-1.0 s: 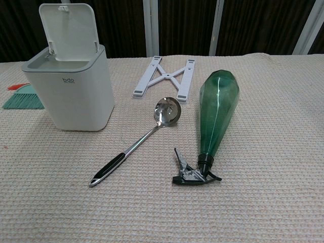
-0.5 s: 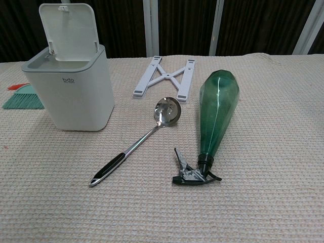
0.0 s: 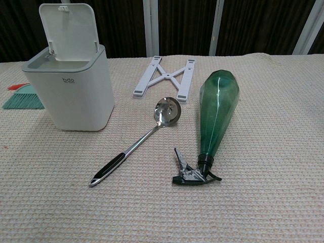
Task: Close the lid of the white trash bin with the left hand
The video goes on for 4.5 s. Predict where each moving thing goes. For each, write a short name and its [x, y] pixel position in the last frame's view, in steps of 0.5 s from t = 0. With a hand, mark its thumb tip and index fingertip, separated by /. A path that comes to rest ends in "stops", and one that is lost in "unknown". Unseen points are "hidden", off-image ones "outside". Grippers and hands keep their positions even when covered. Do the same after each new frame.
white trash bin lid: [70, 32] [70, 32] [70, 32] [70, 32] [69, 33] [63, 36] [60, 45] [62, 53] [64, 57] [65, 58]
left robot hand: outside outside outside outside [44, 7]/[62, 12] [31, 14]/[54, 20] [23, 30]/[52, 36] [23, 46]/[51, 51] [27, 58]/[54, 62] [32, 52]/[59, 56]

